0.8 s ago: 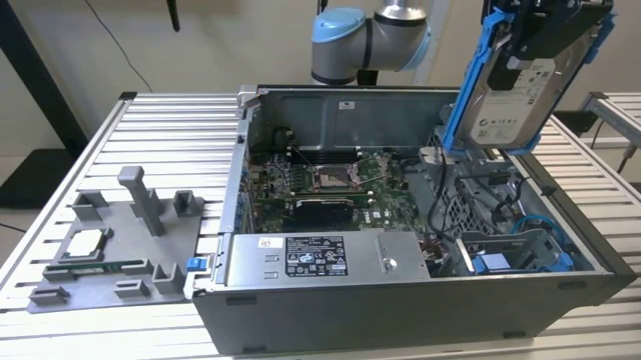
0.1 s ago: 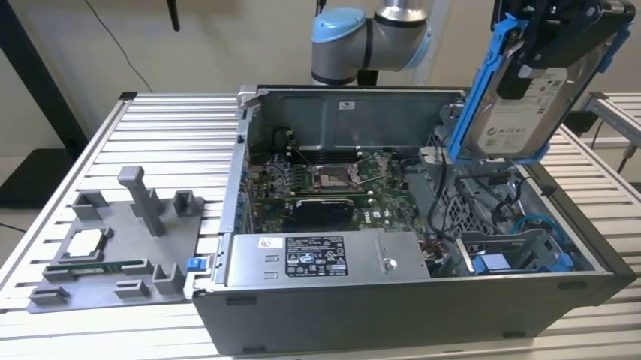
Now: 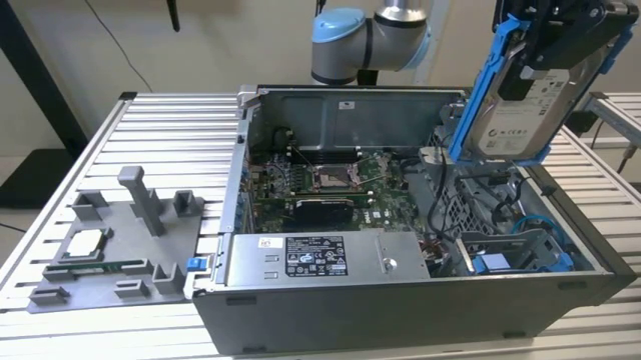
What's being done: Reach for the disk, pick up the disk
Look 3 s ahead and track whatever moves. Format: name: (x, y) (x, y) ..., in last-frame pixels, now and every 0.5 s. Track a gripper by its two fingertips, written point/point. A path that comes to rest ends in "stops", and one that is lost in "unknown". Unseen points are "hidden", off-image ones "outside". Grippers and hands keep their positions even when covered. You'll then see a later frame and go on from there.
hard disk in blue caddy: (534, 94) (542, 102) (550, 110) (560, 119) (570, 129) (581, 141) (592, 154)
gripper: (508, 91)/(508, 91) (516, 98)/(516, 98) (524, 107)/(524, 107) (533, 116)/(533, 116) (544, 127)/(544, 127) (555, 140)/(555, 140) (563, 151)/(563, 151)

